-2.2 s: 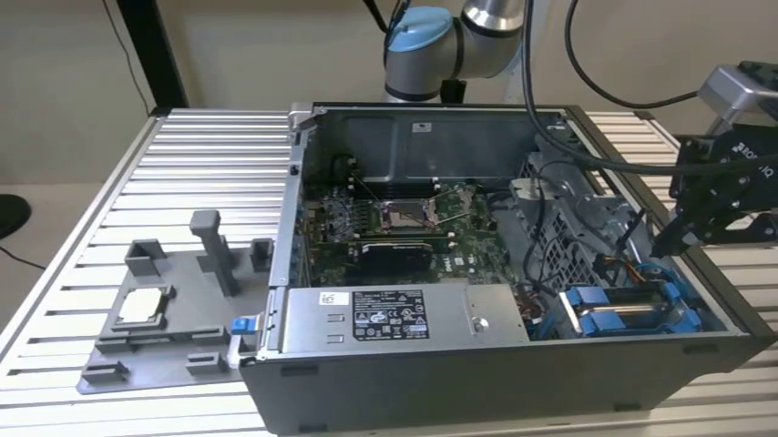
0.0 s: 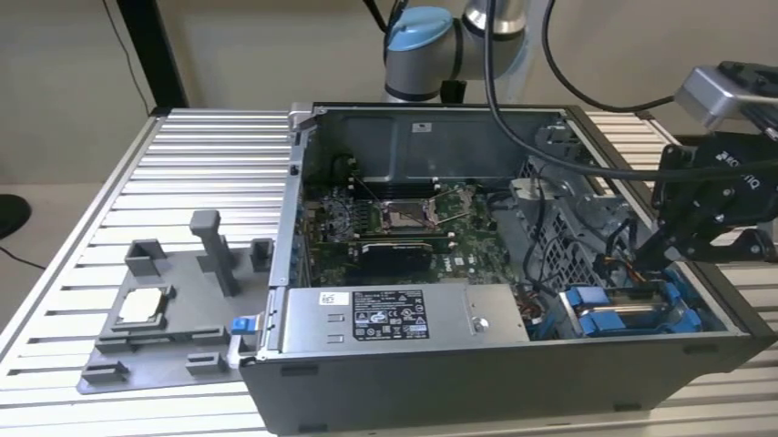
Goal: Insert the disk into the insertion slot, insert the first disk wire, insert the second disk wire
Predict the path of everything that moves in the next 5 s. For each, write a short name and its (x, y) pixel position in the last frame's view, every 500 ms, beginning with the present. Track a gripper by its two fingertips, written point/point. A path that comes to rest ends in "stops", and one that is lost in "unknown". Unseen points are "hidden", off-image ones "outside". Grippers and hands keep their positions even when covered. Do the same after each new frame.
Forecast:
black disk data cable: (624, 239) (621, 243) (617, 246) (615, 247) (615, 248) (615, 248) (615, 249) stops
gripper: (651, 259)/(651, 259) (642, 266)/(642, 266) (642, 267)/(642, 267) (639, 270)/(639, 270) (639, 270)/(639, 270) (638, 271)/(638, 271) stops

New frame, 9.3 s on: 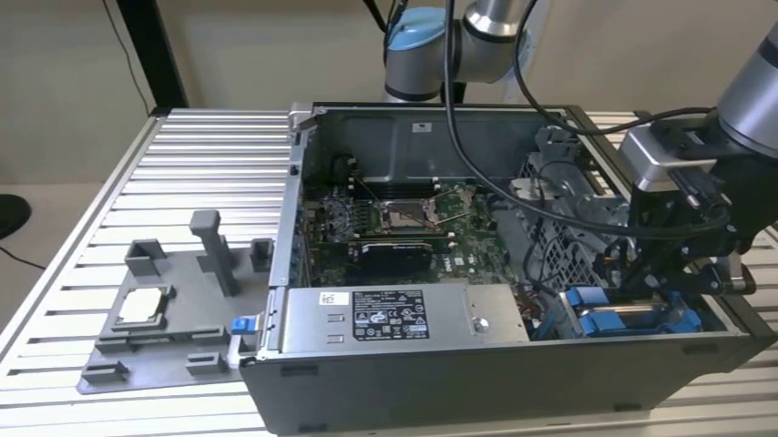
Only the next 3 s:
gripper: (636, 282)/(636, 282) (635, 283)/(635, 283) (635, 283)/(635, 283) (624, 251)/(659, 308) (630, 228)/(678, 302) (641, 212)/(694, 287) (643, 210)/(696, 285)

